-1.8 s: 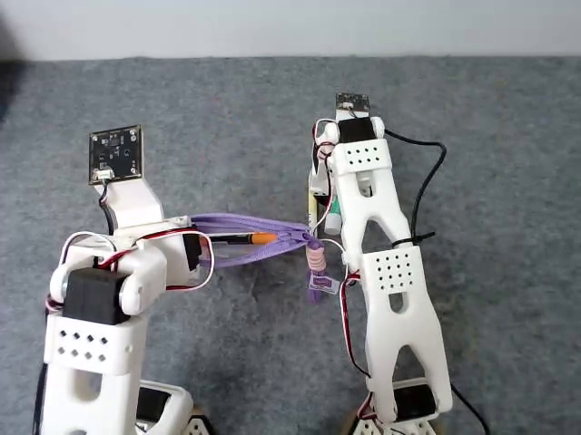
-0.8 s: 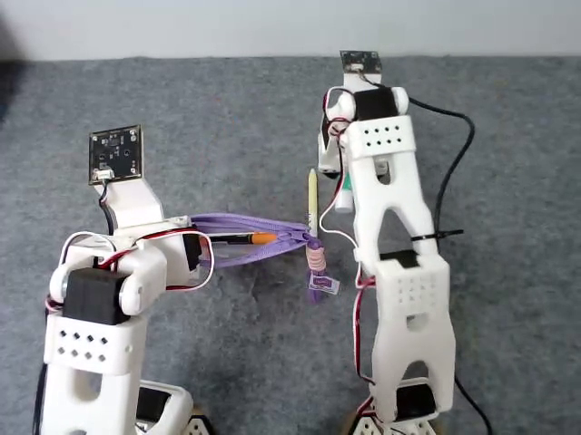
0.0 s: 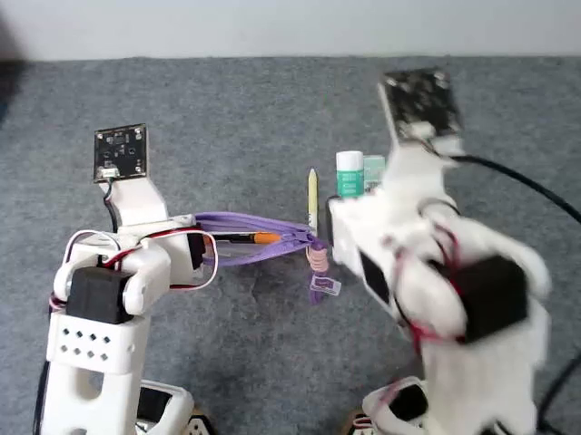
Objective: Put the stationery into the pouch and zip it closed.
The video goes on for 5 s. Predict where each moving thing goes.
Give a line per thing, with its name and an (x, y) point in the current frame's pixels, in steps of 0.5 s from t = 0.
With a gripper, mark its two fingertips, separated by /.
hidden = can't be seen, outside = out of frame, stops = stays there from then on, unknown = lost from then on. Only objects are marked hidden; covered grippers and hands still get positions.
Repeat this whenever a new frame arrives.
purple mesh zipper pouch: (241, 238) (269, 230) (274, 218) (271, 216) (270, 216) (270, 218) (263, 219) (231, 215) (194, 220) (196, 235) (196, 235)
green and white glue stick: (350, 193) (307, 165) (286, 162) (261, 168) (253, 169) hidden hidden (215, 142) stops
mint green eraser: (373, 184) (335, 151) (310, 150) (283, 158) (274, 159) (286, 174) (299, 167) (306, 152) stops
yellow pen: (312, 220) hidden hidden hidden hidden hidden hidden (405, 188) hidden hidden (405, 188)
orange and black pen: (233, 238) (261, 234) (264, 231) (262, 232) (261, 231) (261, 232) (256, 230) (252, 227) hidden (193, 233) (193, 232)
left gripper: (175, 247)/(184, 245) (209, 231)/(218, 231) (214, 219)/(223, 219) (210, 217)/(219, 217) (209, 217)/(219, 217) (209, 217)/(218, 217) (202, 218)/(211, 218) (170, 218)/(179, 217) (136, 228)/(145, 226) (142, 247)/(151, 245) (143, 247)/(152, 245)
right gripper: (331, 198)/(385, 186) (287, 162)/(349, 143) (268, 161)/(323, 143) (244, 171)/(295, 149) (237, 172)/(284, 148) (253, 181)/(306, 160) (284, 177)/(333, 160) (322, 167)/(363, 155) (341, 162)/(379, 155) (324, 157)/(358, 147) (310, 160)/(340, 145)

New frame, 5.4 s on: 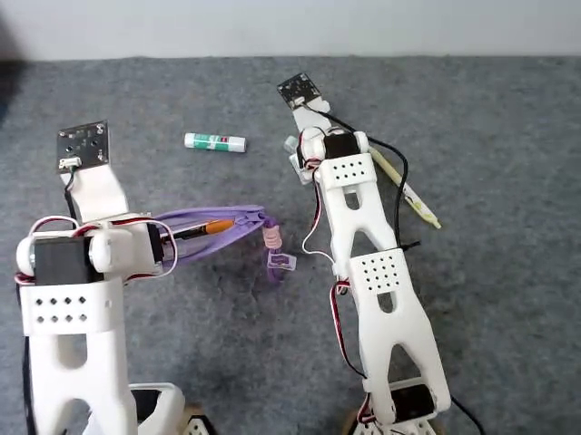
mint green eraser: (306, 152) hidden hidden hidden hidden hidden hidden (241, 213) (217, 194) (189, 210) (180, 218)
right gripper: (306, 166)/(332, 146) (311, 170)/(335, 152) (316, 174)/(338, 158) (319, 177)/(334, 166) (316, 176)/(328, 168) (311, 171)/(326, 163) (273, 195)/(294, 185) (227, 225)/(254, 213) (202, 201)/(228, 187) (175, 214)/(197, 199) (173, 228)/(200, 199)

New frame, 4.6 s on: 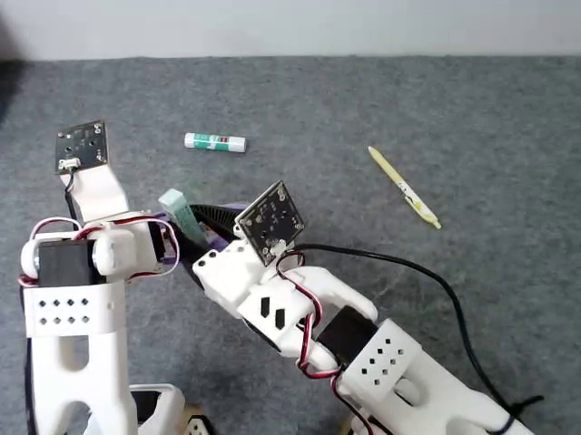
mint green eraser: (183, 217) (180, 218) (181, 225) (183, 231) stops
right gripper: (169, 221)/(190, 207) (174, 230)/(202, 197) (187, 222)/(214, 192) (199, 215)/(226, 188) (269, 200)/(297, 180) (354, 185)/(383, 173) (389, 179)/(414, 170) (391, 179)/(408, 172) (394, 176)/(404, 170) (398, 158)/(408, 153) (355, 169)/(367, 165)

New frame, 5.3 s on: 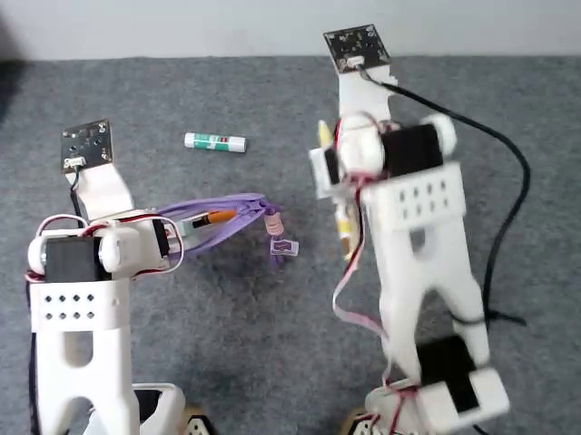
purple mesh zipper pouch: (198, 227) (197, 226) (197, 226) (197, 226) (197, 226) (197, 226) (198, 226) (199, 222) (203, 213) (200, 190) (216, 176)
mint green eraser: (180, 230) (179, 229) (179, 229) (179, 229) (179, 229) (179, 229) (179, 229) (179, 229) (178, 227) (164, 192) (188, 182)
yellow pen: (338, 194) (275, 191) (251, 187) (191, 180) (179, 187) (187, 203) (194, 220) (198, 228) (197, 225) (192, 198) (212, 190)
orange and black pen: (197, 221) (198, 220) (198, 220) (198, 220) (198, 220) (199, 220) (199, 220) (200, 218) (202, 212) (200, 193) (220, 187)
left gripper: (149, 242)/(158, 240) (148, 240)/(157, 238) (148, 240)/(157, 238) (148, 240)/(157, 238) (148, 240)/(157, 238) (148, 240)/(157, 238) (148, 240)/(157, 238) (147, 239)/(158, 236) (145, 236)/(161, 231) (129, 215)/(203, 199) (39, 214)/(115, 175)
right gripper: (330, 176)/(343, 172) (261, 169)/(280, 163) (237, 176)/(256, 165) (175, 186)/(193, 168) (167, 186)/(184, 168) (188, 193)/(209, 172) (209, 201)/(234, 176) (218, 199)/(242, 176) (210, 184)/(227, 171) (224, 175)/(235, 169) (253, 167)/(263, 162)

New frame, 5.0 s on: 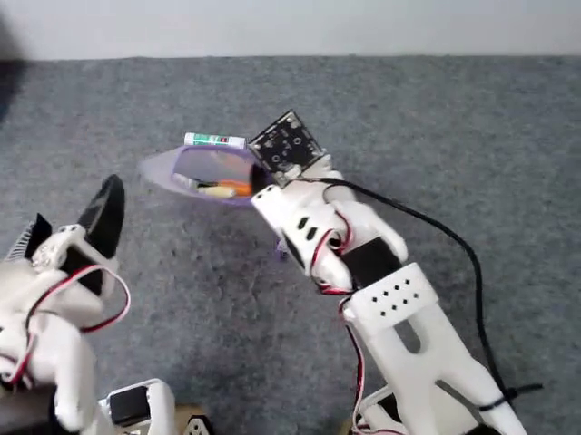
purple mesh zipper pouch: (216, 176) (305, 168) (322, 174) (323, 176) (324, 176) (326, 177) (328, 178) (330, 181) (325, 187) (320, 194) (320, 195)
green and white glue stick: (215, 142) (215, 142) (215, 142) (215, 142) (216, 148) (220, 177) (223, 206) (226, 229) stops
mint green eraser: (188, 182) (294, 177) (310, 179) (310, 180) (311, 180) (313, 181) (315, 182) (317, 183) (316, 189) (316, 194) (316, 195)
yellow pen: (212, 190) (300, 179) (320, 185) (320, 187) (321, 188) (323, 188) (324, 189) (326, 191) (324, 197) (323, 204) (322, 205)
left gripper: (39, 214)/(115, 175) (59, 183)/(85, 167) (132, 142)/(154, 136) (179, 138)/(202, 129) (195, 147)/(215, 137) (188, 141)/(204, 134) (181, 135)/(192, 132) (183, 132)/(191, 132) (223, 144)/(231, 143) (263, 156)/(270, 155) (285, 167)/(292, 169)
right gripper: (253, 167)/(263, 162) (328, 160)/(338, 156) (352, 167)/(361, 163) (352, 169)/(362, 165) (353, 170)/(363, 166) (356, 173)/(366, 169) (359, 176)/(369, 172) (360, 180)/(370, 175) (354, 186)/(365, 181) (349, 192)/(360, 187) (348, 193)/(359, 188)

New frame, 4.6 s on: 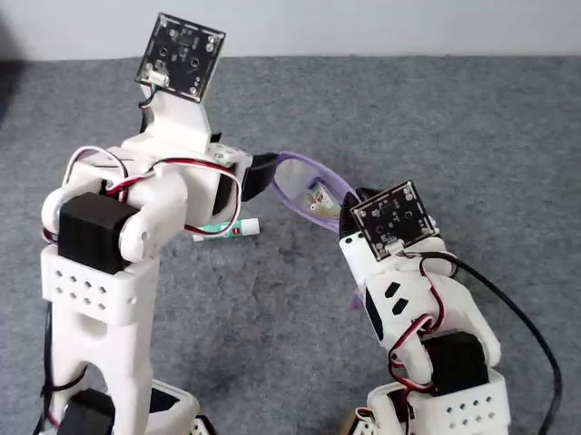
purple mesh zipper pouch: (320, 195) (320, 195) (316, 192) (294, 187) (223, 206) (169, 237) (151, 256) (142, 267) (138, 272) stops
green and white glue stick: (226, 229) (226, 229) (226, 229) (226, 229) (226, 229) (226, 229) (226, 229) (226, 229) (226, 230) (225, 232) (237, 210)
mint green eraser: (316, 195) (316, 195) (304, 193) (271, 178) (202, 193) (149, 240) (134, 262) (131, 268) stops
yellow pen: (322, 205) (322, 205) (310, 201) (280, 193) (218, 213) (167, 248) (151, 265) (145, 272) stops
orange and black pen: hidden hidden hidden (297, 192) (231, 201) (181, 239) (165, 257) (155, 261) stops
left gripper: (271, 159)/(278, 157) (289, 169)/(296, 172) (287, 173)/(294, 177) (249, 155)/(257, 159) (169, 170)/(179, 172) (112, 230)/(121, 229) (96, 263)/(105, 261) (87, 273)/(96, 270) (83, 277)/(93, 274) stops
right gripper: (348, 193)/(359, 188) (348, 193)/(359, 188) (348, 182)/(359, 178) (345, 154)/(354, 150) (336, 145)/(344, 142) (333, 148)/(341, 146) (299, 176)/(313, 169) (243, 220)/(266, 204) (224, 239)/(244, 220) (227, 241)/(238, 224) (236, 219)/(247, 203)

